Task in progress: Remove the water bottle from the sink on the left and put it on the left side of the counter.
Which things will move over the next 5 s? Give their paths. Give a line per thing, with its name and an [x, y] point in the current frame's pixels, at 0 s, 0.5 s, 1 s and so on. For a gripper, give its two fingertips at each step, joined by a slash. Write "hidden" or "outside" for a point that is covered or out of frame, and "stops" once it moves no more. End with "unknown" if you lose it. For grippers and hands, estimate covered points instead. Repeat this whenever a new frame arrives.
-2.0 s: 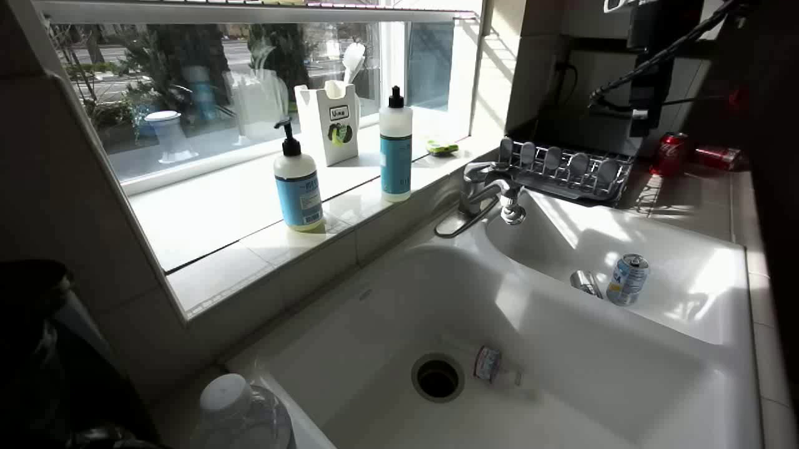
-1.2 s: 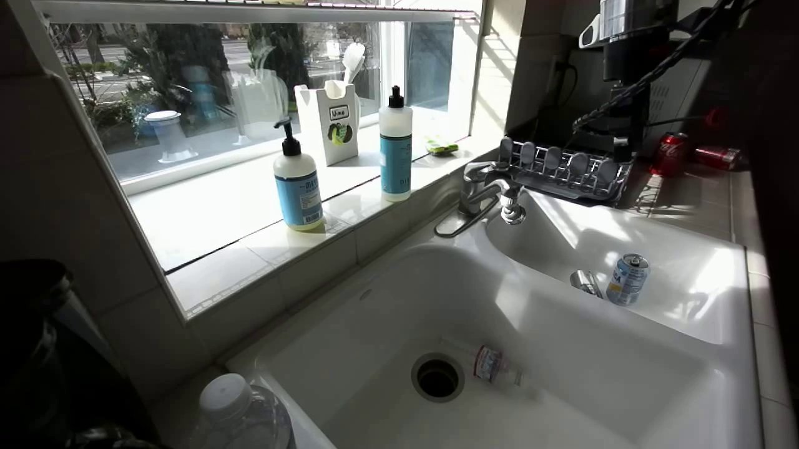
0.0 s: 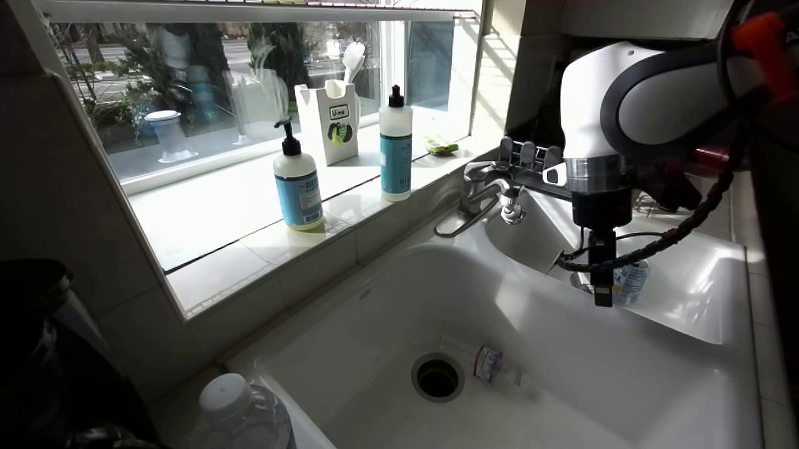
gripper: [604, 276]/[604, 304] [610, 289]/[613, 320] [610, 289]/[614, 320] [601, 296]/[606, 330] [611, 332]/[622, 380] [584, 350]/[587, 398] [583, 354]/[586, 401] [571, 361]/[568, 405] [560, 369]/[554, 415] [551, 370]/[541, 414] [543, 375]/[531, 416]

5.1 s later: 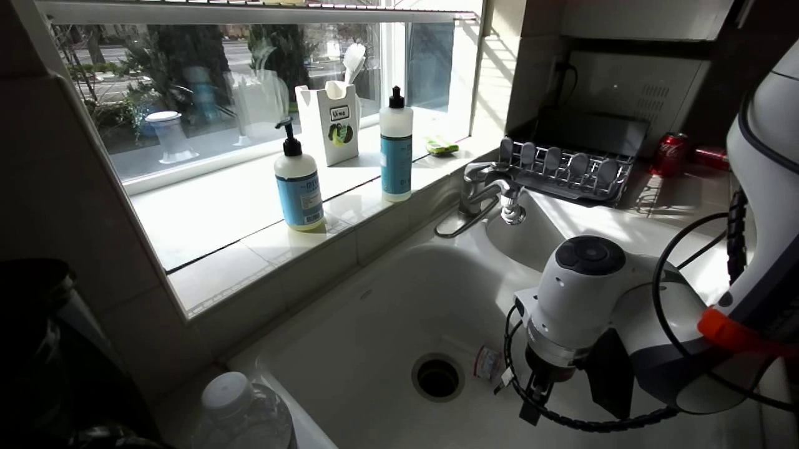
clear water bottle with red and white label: [484, 362] [484, 362] [484, 362] [484, 362] [484, 362] [484, 362] [483, 361] [482, 361] [484, 365] [488, 371] [492, 377]
gripper: [541, 374]/[528, 415] [538, 371]/[523, 411] [534, 370]/[517, 409] [529, 370]/[512, 409] [525, 375]/[509, 406] [522, 375]/[502, 412] [518, 384]/[505, 404] [511, 390]/[508, 393] [515, 394]/[513, 397] [543, 407]/[542, 411] [562, 407]/[561, 413]

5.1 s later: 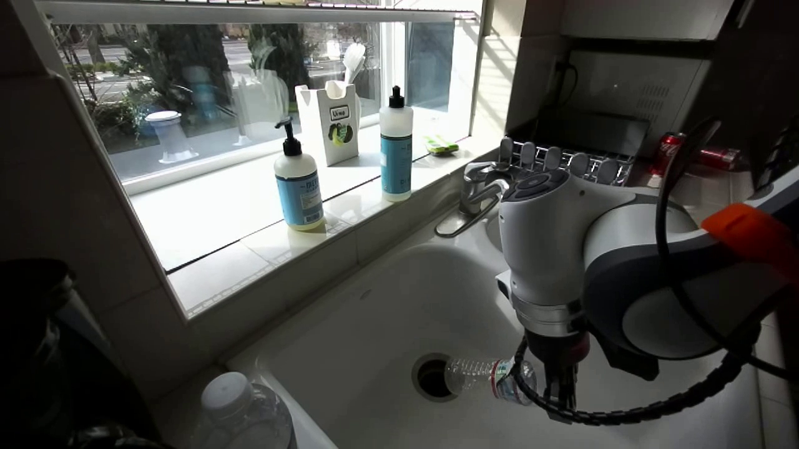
clear water bottle with red and white label: [493, 379] [486, 387] [478, 395] [499, 415] [493, 403] [480, 403] [472, 406] [432, 407] [423, 422] [435, 442] hidden
gripper: [567, 403]/[566, 408] [570, 397]/[570, 403] [561, 402]/[562, 409] [579, 394]/[583, 402] [568, 369]/[573, 375] [549, 351]/[555, 357] [539, 338]/[545, 343] [506, 367]/[511, 374] [497, 400]/[502, 407] [509, 433]/[515, 440] outside

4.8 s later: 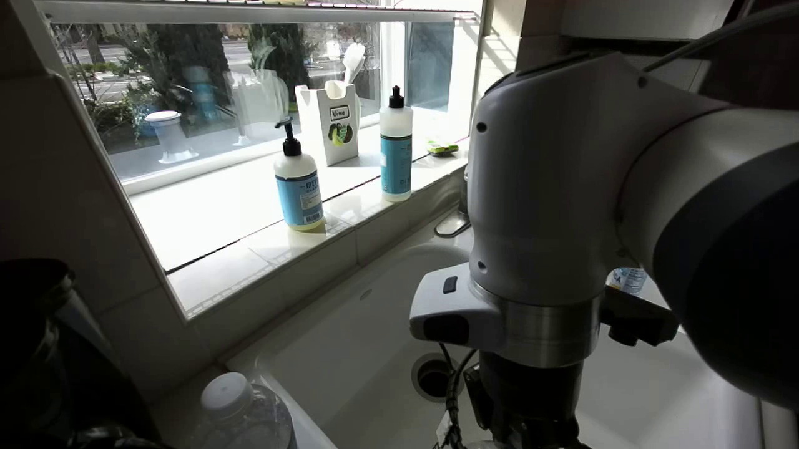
gripper: outside outside outside outside outside [491, 444]/outside outside outside outside outside outside

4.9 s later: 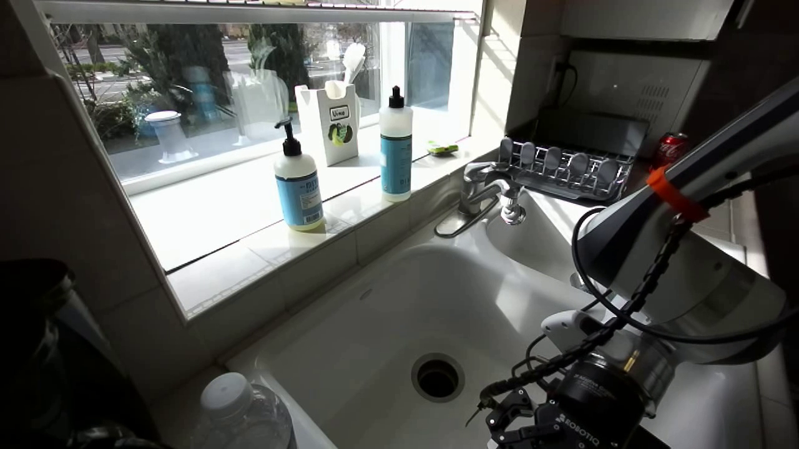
clear water bottle with red and white label: hidden hidden hidden hidden hidden hidden hidden [415, 446] [401, 446] stops
gripper: outside outside outside outside outside outside outside [431, 421]/outside [411, 414]/outside [413, 391]/[438, 429] [411, 376]/[438, 413]

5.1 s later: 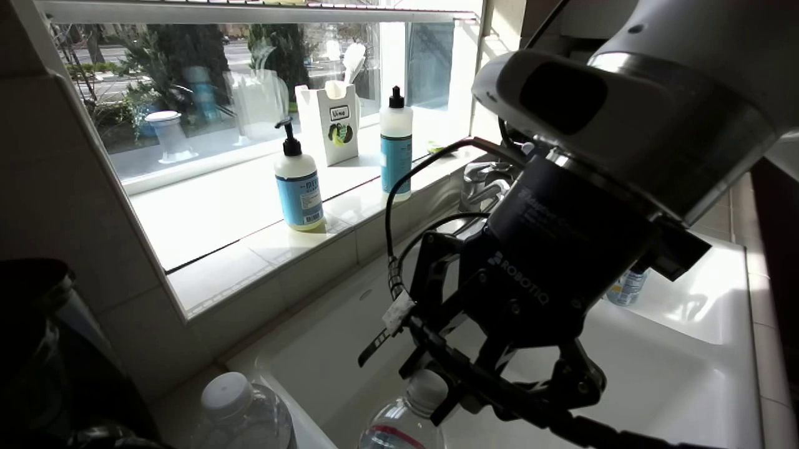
clear water bottle with red and white label: [397, 445] [399, 445] [409, 446] [399, 445] [385, 446] [381, 446] hidden hidden hidden hidden hidden
gripper: [411, 375]/[438, 412] [407, 375]/[437, 410] [380, 428]/outside [369, 419]/outside [351, 426]/outside [351, 438]/outside outside [311, 440]/outside [304, 422]/outside [323, 401]/outside [348, 311]/[446, 384]

